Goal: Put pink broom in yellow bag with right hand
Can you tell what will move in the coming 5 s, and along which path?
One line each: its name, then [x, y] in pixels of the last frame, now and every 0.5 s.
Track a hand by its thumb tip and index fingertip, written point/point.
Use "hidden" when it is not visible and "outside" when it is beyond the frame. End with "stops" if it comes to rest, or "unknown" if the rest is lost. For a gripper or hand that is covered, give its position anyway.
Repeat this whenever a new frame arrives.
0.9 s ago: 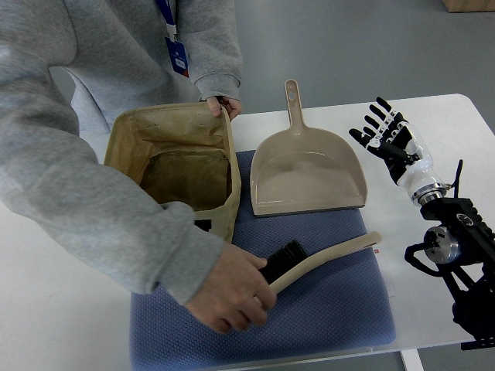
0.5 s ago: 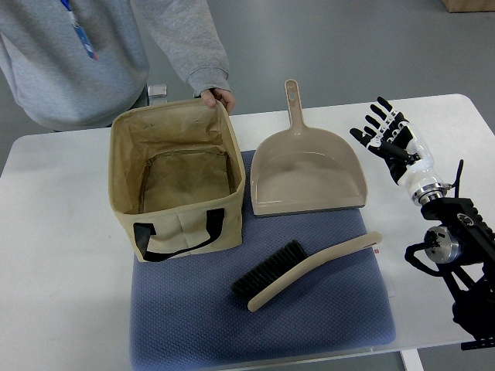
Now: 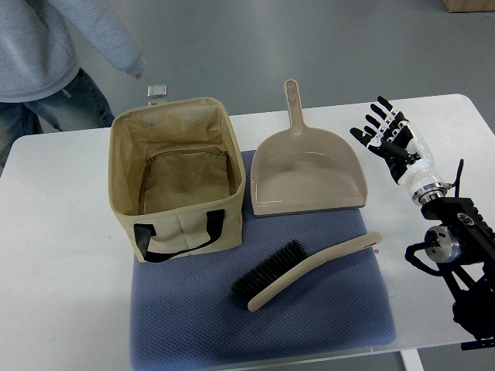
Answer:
pink hand broom with black bristles: [302, 270] [302, 270] [302, 270] [302, 270] [302, 270] [302, 270] [302, 270] [302, 269] [301, 267] [318, 209] [305, 136]
five-fingered robot hand: [351, 131]/[379, 97] [353, 128]/[381, 93] [357, 123]/[384, 87] [337, 149]/[350, 92] [334, 218]/[309, 160] [339, 259]/[295, 208] [344, 266]/[304, 231] [340, 260]/[311, 239] [334, 254]/[315, 242] [352, 193]/[336, 184] [341, 115]/[325, 107]

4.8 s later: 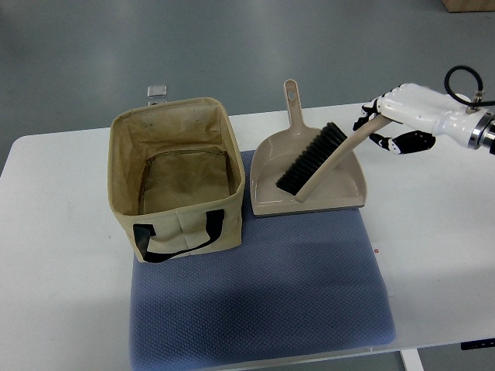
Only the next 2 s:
pink hand broom with black bristles: [335, 155] [266, 112] [210, 107] [194, 143] [193, 152]
five-fingered robot hand: [370, 137]/[354, 128] [303, 86]/[286, 78] [246, 72]/[226, 64] [243, 94]/[210, 52] [299, 78]/[293, 13]

